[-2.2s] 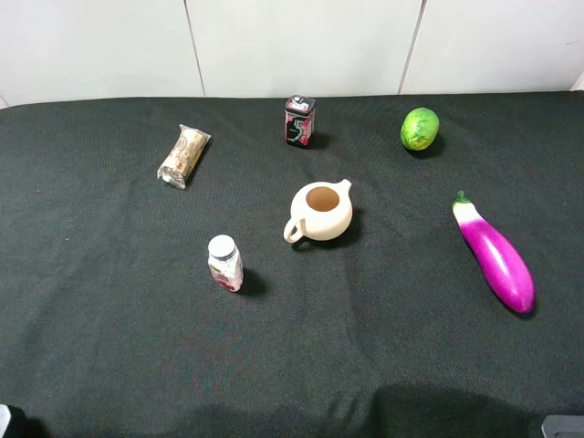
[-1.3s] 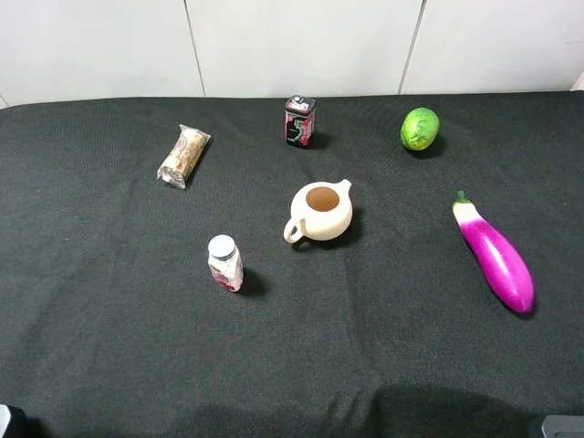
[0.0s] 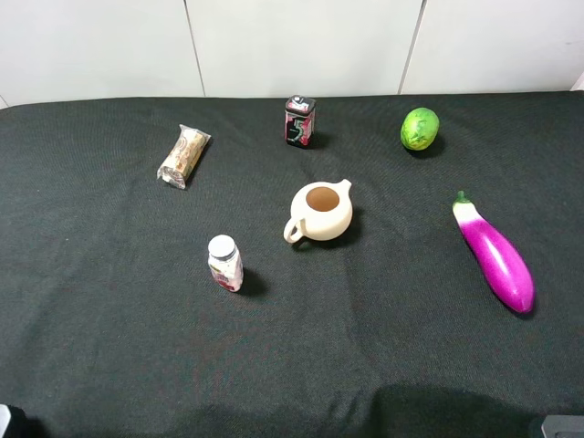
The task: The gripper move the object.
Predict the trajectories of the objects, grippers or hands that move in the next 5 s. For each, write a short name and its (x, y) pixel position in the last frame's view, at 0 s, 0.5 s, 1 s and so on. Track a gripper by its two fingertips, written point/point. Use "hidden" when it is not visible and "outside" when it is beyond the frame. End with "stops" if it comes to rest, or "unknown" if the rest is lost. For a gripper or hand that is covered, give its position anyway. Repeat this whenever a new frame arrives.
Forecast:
black robot gripper: outside outside (575, 213)/(582, 212) (559, 211)/(582, 210) (542, 218)/(582, 216) (507, 229)/(575, 226) (484, 234)/(559, 231) (475, 247)/(547, 242) (464, 257)/(533, 251) (463, 262)/(530, 254) (464, 264)/(530, 254)

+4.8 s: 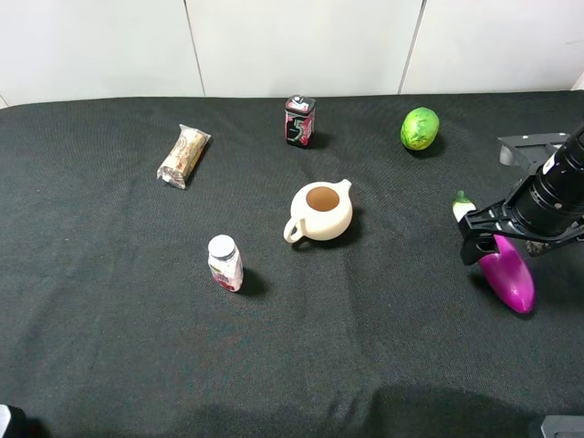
purple eggplant: (495, 254) (495, 254) (495, 254) (495, 254) (495, 254) (495, 254) (494, 254) (494, 255) (496, 242) (505, 196) (512, 146)
black robot gripper: (464, 264)/(531, 254) (464, 264)/(529, 254) (462, 268)/(526, 256) (461, 269)/(523, 256) (459, 270)/(521, 257) (458, 271)/(518, 258) (465, 270)/(513, 259) (469, 268)/(512, 258) (470, 253)/(514, 244) (477, 209)/(523, 200) (483, 161)/(531, 152)

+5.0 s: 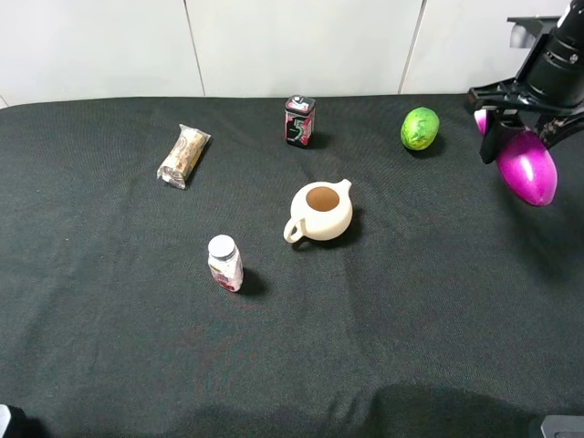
purple eggplant: (515, 148) (479, 123) (415, 101) (348, 93) (295, 94) (269, 100) (252, 106) (236, 113) (230, 125) (222, 146) (226, 152)
black robot gripper: (485, 163)/(534, 154) (451, 136)/(497, 127) (391, 115)/(434, 105) (327, 109)/(368, 98) (275, 112)/(315, 100) (250, 118)/(288, 106) (233, 125)/(270, 113) (218, 132)/(254, 121) (213, 144)/(248, 133) (205, 164)/(240, 154) (209, 170)/(244, 160)

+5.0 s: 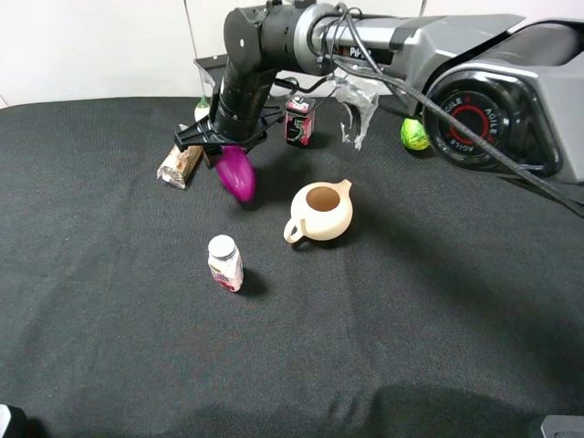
purple eggplant: (225, 151) (229, 162) (230, 164) (230, 163) (230, 165) (231, 166) stops
black robot gripper: (209, 169)/(244, 159) (213, 179)/(247, 168) (213, 180)/(247, 169) (212, 180)/(247, 169) (209, 181)/(251, 166) (205, 182)/(254, 164) (208, 169)/(263, 148) (232, 113)/(292, 89) (298, 66)/(363, 42) (394, 41)/(469, 18) (549, 84)/(576, 64)

